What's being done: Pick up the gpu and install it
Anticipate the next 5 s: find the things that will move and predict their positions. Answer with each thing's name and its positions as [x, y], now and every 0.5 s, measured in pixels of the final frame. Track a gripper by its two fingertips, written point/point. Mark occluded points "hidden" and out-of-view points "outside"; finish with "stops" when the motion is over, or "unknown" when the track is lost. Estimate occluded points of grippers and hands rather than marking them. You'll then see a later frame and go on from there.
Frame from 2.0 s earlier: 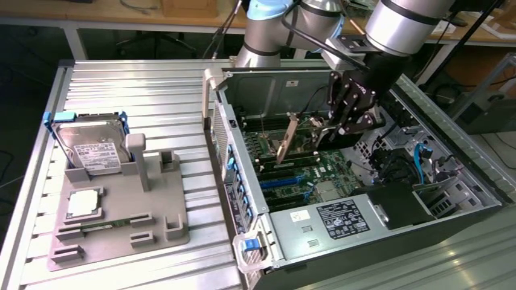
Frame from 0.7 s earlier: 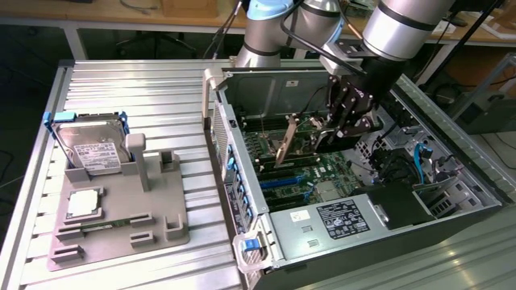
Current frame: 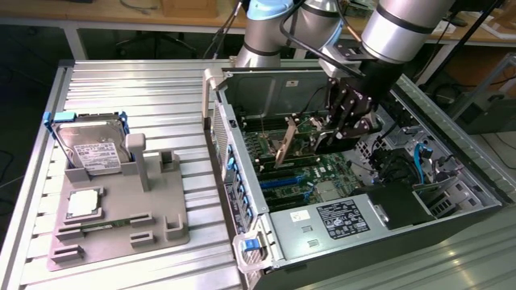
black two-finger gripper: [329, 144]/[327, 139] [328, 145]/[327, 140] [328, 145]/[326, 141] [327, 147]/[326, 142] [327, 147]/[326, 142] [327, 147]/[325, 142] [326, 148]/[324, 143] [325, 149]/[324, 145] [325, 151]/[323, 146] stops

